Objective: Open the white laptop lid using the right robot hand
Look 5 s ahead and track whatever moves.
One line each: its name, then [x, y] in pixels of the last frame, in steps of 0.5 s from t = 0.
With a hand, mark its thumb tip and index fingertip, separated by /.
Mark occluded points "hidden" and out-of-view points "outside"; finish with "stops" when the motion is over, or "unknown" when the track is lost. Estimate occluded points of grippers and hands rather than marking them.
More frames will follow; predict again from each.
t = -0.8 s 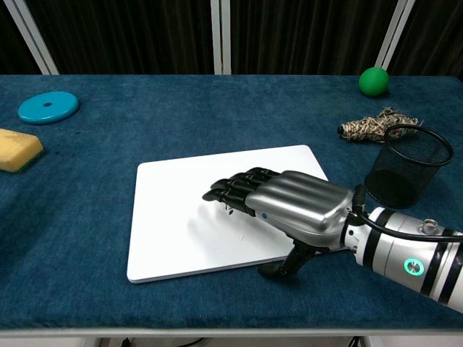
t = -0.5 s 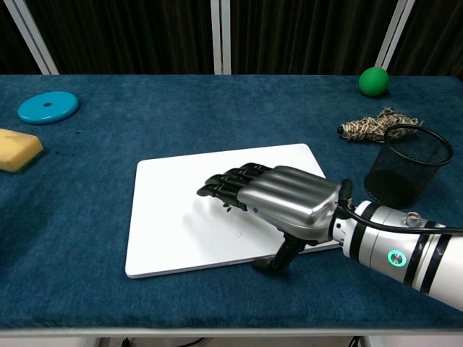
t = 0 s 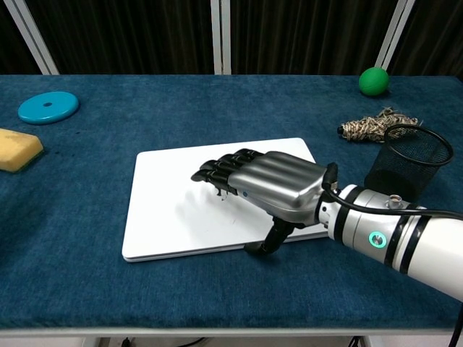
white laptop: [224, 197] [216, 177] [208, 159] [204, 151] [206, 147] [208, 149] [209, 144] [209, 137] [204, 117] [200, 98] [198, 88]
left robot hand: outside outside outside [39, 254]/[78, 185] [83, 245]/[119, 181] [111, 244]/[147, 190] [122, 227]/[159, 190] [125, 216]/[161, 187] [123, 213]/[157, 184] [118, 211]/[151, 180] [112, 211]/[145, 178]
right robot hand: [246, 248]/[192, 178] [233, 205]/[179, 136] [221, 169]/[167, 101] [216, 158]/[160, 87] [218, 154]/[162, 82] [218, 148]/[165, 82] [225, 143]/[177, 81] [228, 120]/[185, 63] [228, 73]/[192, 20] [228, 36]/[199, 0] [231, 16]/[207, 0]

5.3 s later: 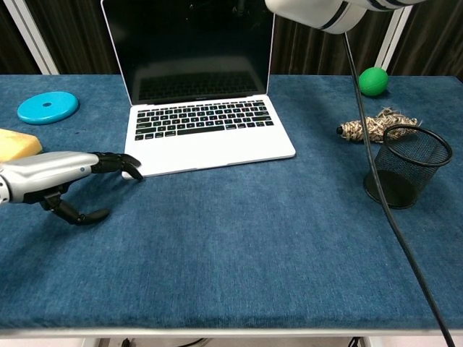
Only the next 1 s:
white laptop: [198, 85] [190, 91] [188, 93]
left robot hand: [109, 212]/[141, 179] [93, 228]/[131, 180] [43, 203]/[86, 143]
right robot hand: [237, 9]/[213, 0] [238, 9]/[225, 0] [248, 13]/[251, 0]

